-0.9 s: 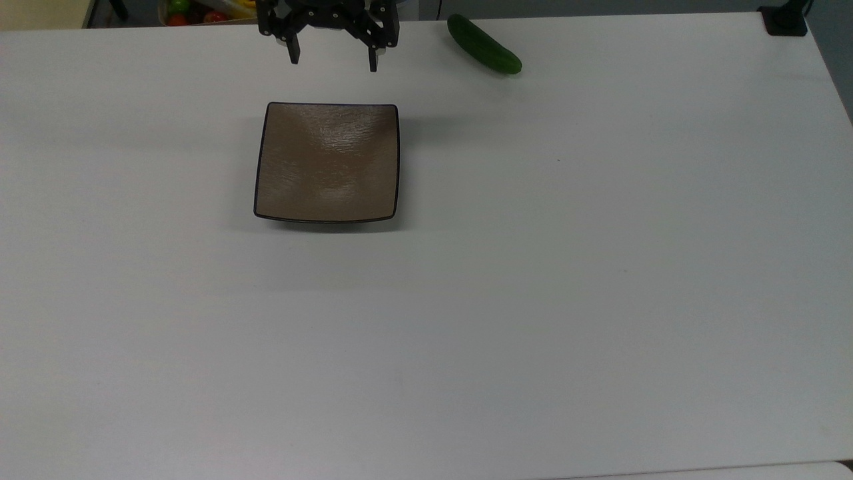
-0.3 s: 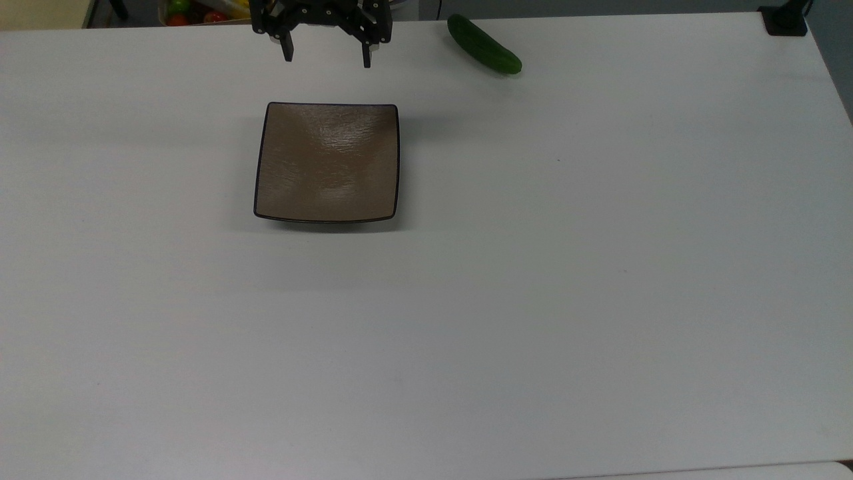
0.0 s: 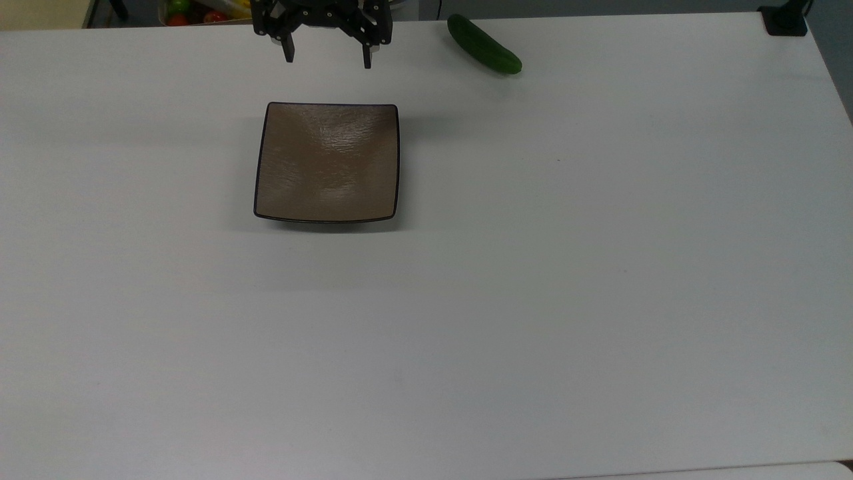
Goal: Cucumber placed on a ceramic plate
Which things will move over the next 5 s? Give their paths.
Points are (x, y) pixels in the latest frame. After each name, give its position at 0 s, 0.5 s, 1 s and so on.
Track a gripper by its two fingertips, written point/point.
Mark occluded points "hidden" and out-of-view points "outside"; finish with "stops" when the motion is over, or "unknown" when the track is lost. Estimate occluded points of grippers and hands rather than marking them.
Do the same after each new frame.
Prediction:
green cucumber: (484, 45) (484, 45) (484, 45) (484, 45) (484, 45) (484, 45) (484, 45) (484, 45) (491, 43) (492, 48) (441, 70)
gripper: (294, 57)/(363, 62) (293, 39)/(362, 34) (319, 21)/(380, 6) (351, 9)/outside (411, 3)/outside (458, 19)/outside (470, 49)/(507, 24) (473, 57)/(505, 33) (483, 54)/(500, 43) (490, 55)/(510, 45) (421, 73)/(446, 67)

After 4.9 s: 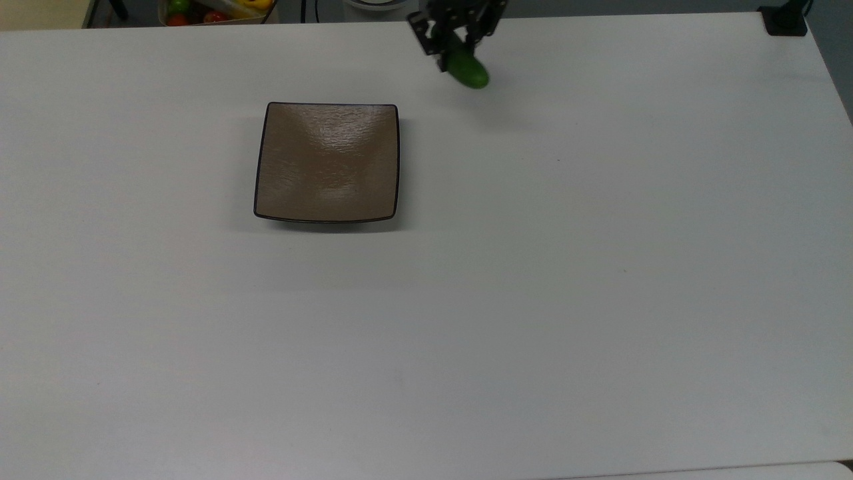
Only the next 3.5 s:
green cucumber: (458, 57) (390, 105) (359, 146) (348, 164) (339, 165) (342, 165) stops
gripper: (448, 67)/(471, 59) (361, 104)/(387, 100) (343, 156)/(368, 152) (328, 161)/(382, 154) (297, 134)/(361, 133) (278, 38)/(348, 38) (290, 40)/(360, 46) (289, 42)/(358, 48)

